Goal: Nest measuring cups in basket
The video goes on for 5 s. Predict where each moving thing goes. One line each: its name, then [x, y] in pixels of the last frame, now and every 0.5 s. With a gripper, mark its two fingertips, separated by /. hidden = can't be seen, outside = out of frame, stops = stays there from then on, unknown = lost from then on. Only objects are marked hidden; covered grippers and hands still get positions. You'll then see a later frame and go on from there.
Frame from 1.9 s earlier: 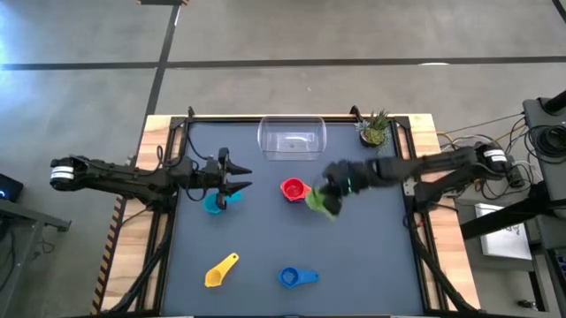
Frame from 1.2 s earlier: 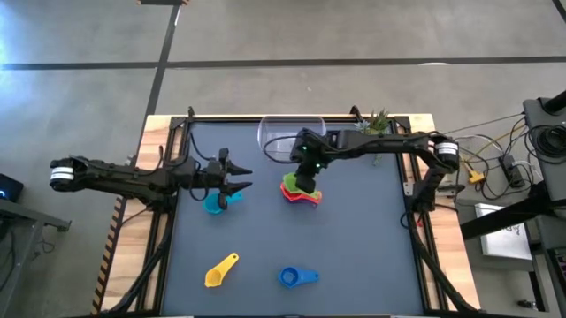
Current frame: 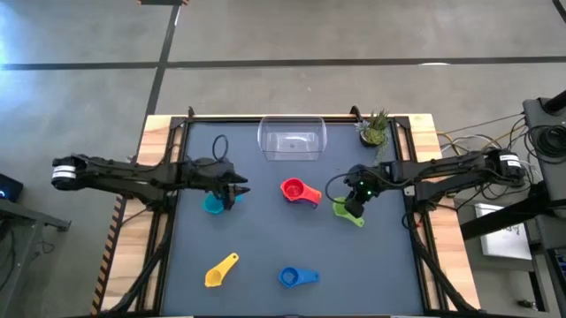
teal measuring cup: [220, 201] [220, 201] [219, 201] [218, 200] [224, 195] [270, 189] [293, 188] [298, 188] [295, 191] stops
robot's left gripper: [248, 182]/[250, 189] [229, 187]/[231, 195] [218, 202]/[221, 211] [208, 205]/[212, 214] [225, 209]/[225, 210] [263, 202]/[263, 202] [287, 197]/[287, 197] [291, 198]/[290, 199] [292, 194]/[287, 203] [285, 187]/[281, 198] [286, 185]/[286, 194]
robot's right gripper: [345, 200]/[346, 200] [344, 200]/[344, 198] [343, 202]/[345, 196] [335, 197]/[337, 189] [331, 193]/[333, 185] [331, 194]/[332, 186] [340, 192]/[340, 183] [338, 193]/[339, 184] [336, 192]/[337, 183] [323, 194]/[325, 184] [311, 193]/[312, 183]

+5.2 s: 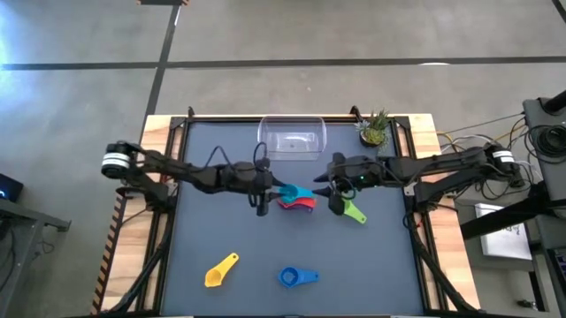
robot's left gripper: [286, 188]/[286, 195] [288, 195]/[288, 201] [274, 188]/[274, 193] [269, 188]/[269, 194] [268, 188]/[268, 194] [268, 188]/[268, 194] [267, 197]/[266, 202] [269, 213]/[267, 218] [285, 218]/[284, 223] [294, 210]/[294, 215] [296, 207]/[296, 210]
robot's right gripper: [313, 191]/[314, 182] [312, 191]/[314, 183] [304, 200]/[307, 184] [295, 205]/[300, 186] [297, 204]/[301, 186] [296, 206]/[301, 188] [293, 212]/[298, 194] stops

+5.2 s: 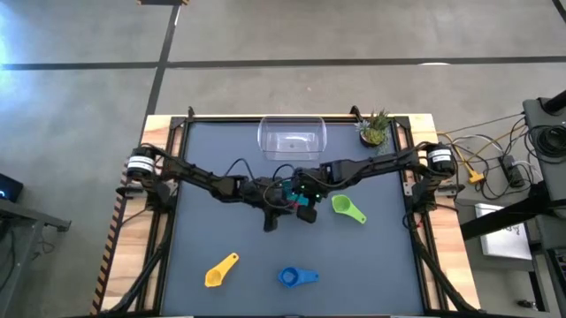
green measuring cup: [348, 208] [348, 208] [348, 208] [348, 208] [348, 208] [345, 205] [327, 196] [300, 189] [293, 187] stops
robot's left gripper: [293, 209]/[293, 212] [279, 207]/[279, 211] [265, 195]/[264, 199] [267, 192]/[267, 196] [265, 193]/[264, 197] [265, 193]/[264, 197] [265, 192]/[264, 196] [261, 191]/[260, 195] [252, 189]/[251, 193] stops
robot's right gripper: [297, 212]/[303, 193] [310, 205]/[316, 185] [335, 204]/[343, 186] [342, 201]/[352, 185] [344, 202]/[352, 188] [346, 197]/[347, 195] [324, 184]/[324, 184] [296, 182]/[296, 182] [292, 175]/[292, 175] [292, 179]/[295, 175] [300, 219]/[301, 211]

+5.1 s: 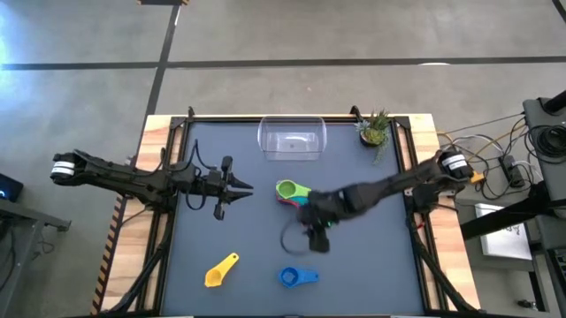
blue measuring cup: [297, 276] [297, 276] [298, 276] [297, 268] [296, 257] [294, 235] [293, 190] stops
robot's left gripper: [253, 188]/[253, 192] [254, 189]/[253, 192] [255, 190]/[255, 194] [255, 190]/[255, 194] [255, 190]/[255, 194] [255, 189]/[255, 193] [254, 186]/[254, 190] [254, 185]/[254, 189] [254, 186]/[254, 190] [234, 212]/[234, 215] [216, 243]/[216, 246]
robot's right gripper: [303, 232]/[303, 223] [306, 264]/[305, 250] [305, 288]/[303, 265] [306, 285]/[306, 265] [307, 273]/[307, 266] [304, 241]/[305, 234] [304, 194]/[307, 188] [304, 195]/[307, 188] [304, 199]/[307, 191] [313, 212]/[316, 203] [317, 218]/[318, 209]

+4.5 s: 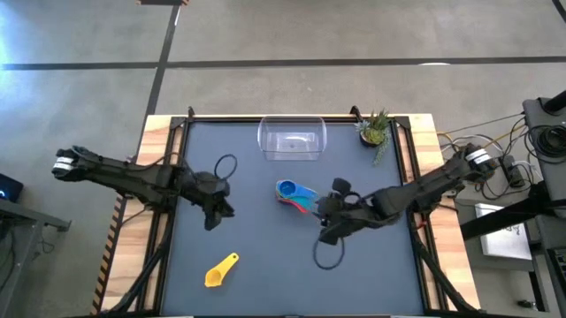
yellow measuring cup: [220, 271] [220, 271] [220, 271] [220, 271] [222, 266] [233, 242] [261, 199] [281, 188] [290, 190] stops
robot's left gripper: [234, 212]/[234, 215] [216, 243]/[216, 246] [215, 265]/[216, 271] [207, 265]/[210, 278] [209, 267]/[210, 269] [223, 238]/[223, 238] [252, 192]/[252, 192] [279, 175]/[279, 175] [290, 181]/[290, 181] [287, 182]/[284, 187] [274, 173]/[272, 180]
robot's right gripper: [313, 212]/[316, 203] [317, 218]/[318, 209] [316, 211]/[317, 203] [315, 210]/[317, 201] [315, 209]/[317, 200] [315, 205]/[316, 197] [318, 201]/[320, 193] [322, 192]/[324, 184] [323, 190]/[326, 182] [323, 189]/[326, 182] [319, 192]/[321, 183]

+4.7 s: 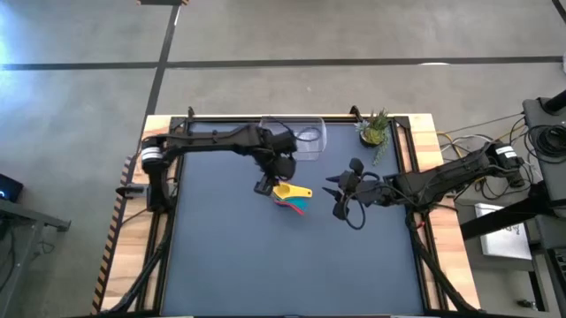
robot's left gripper: [282, 177]/[279, 185] [267, 172]/[267, 178] [252, 175]/[252, 179] [249, 181]/[249, 186] stops
robot's right gripper: [323, 187]/[326, 180] [316, 192]/[319, 179] [297, 196]/[303, 178] [290, 201]/[295, 183] [288, 207]/[294, 190] [288, 210]/[294, 194] [293, 210]/[300, 192] [296, 204]/[299, 193] stops

